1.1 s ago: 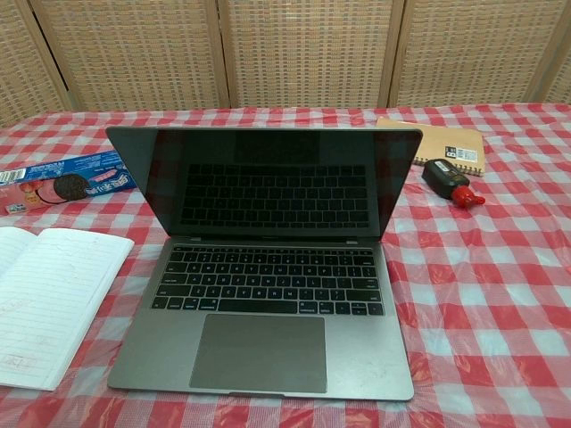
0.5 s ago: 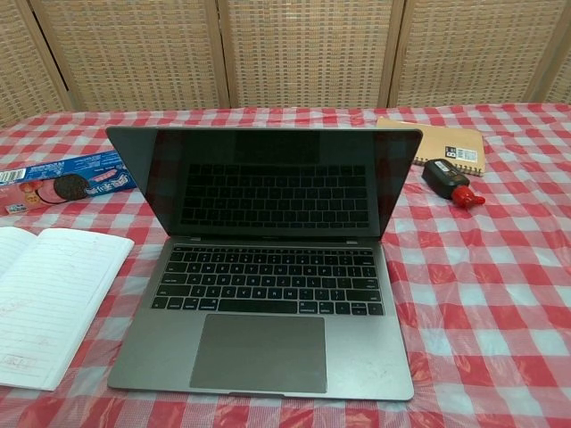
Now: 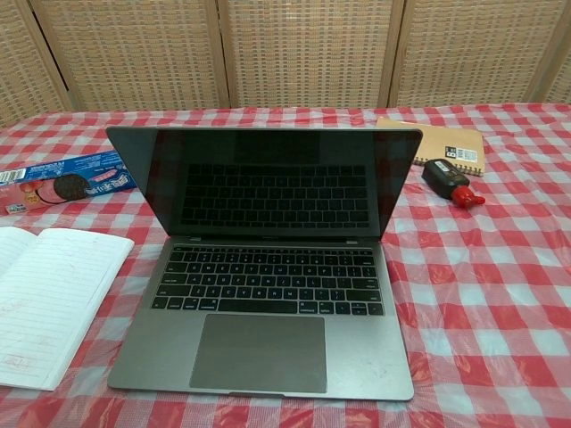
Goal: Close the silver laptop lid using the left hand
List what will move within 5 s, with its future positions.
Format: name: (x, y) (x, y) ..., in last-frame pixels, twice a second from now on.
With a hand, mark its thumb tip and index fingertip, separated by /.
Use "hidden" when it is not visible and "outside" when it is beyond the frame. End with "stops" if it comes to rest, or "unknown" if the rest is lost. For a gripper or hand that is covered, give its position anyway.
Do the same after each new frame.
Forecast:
silver laptop: (266, 260) (266, 260) (266, 260) (266, 260) (266, 260) (266, 260) (266, 271) (265, 290) (264, 306) (263, 316) (263, 320)
five-fingered robot hand: outside outside (4, 77)/(71, 65) (45, 69)/(153, 63) (113, 66)/(203, 75) (157, 80)/(230, 119) (167, 105)/(229, 152) (164, 131)/(226, 183) (164, 180)/(223, 233) (166, 239)/(222, 289) (177, 281)/(225, 327)

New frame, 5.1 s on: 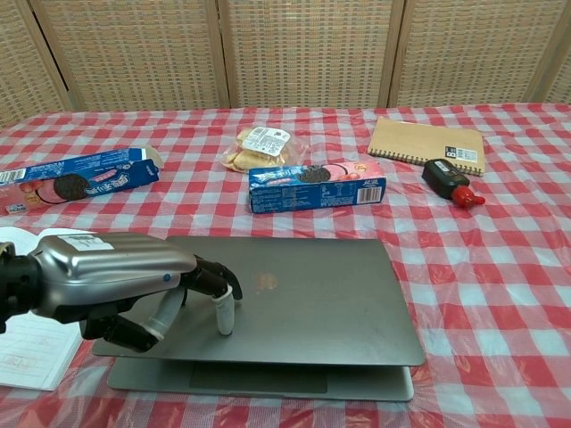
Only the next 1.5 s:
five-fingered robot hand: (179, 288)/(226, 333) (178, 307)/(224, 350) (169, 290)/(222, 282) (155, 254)/(219, 171)

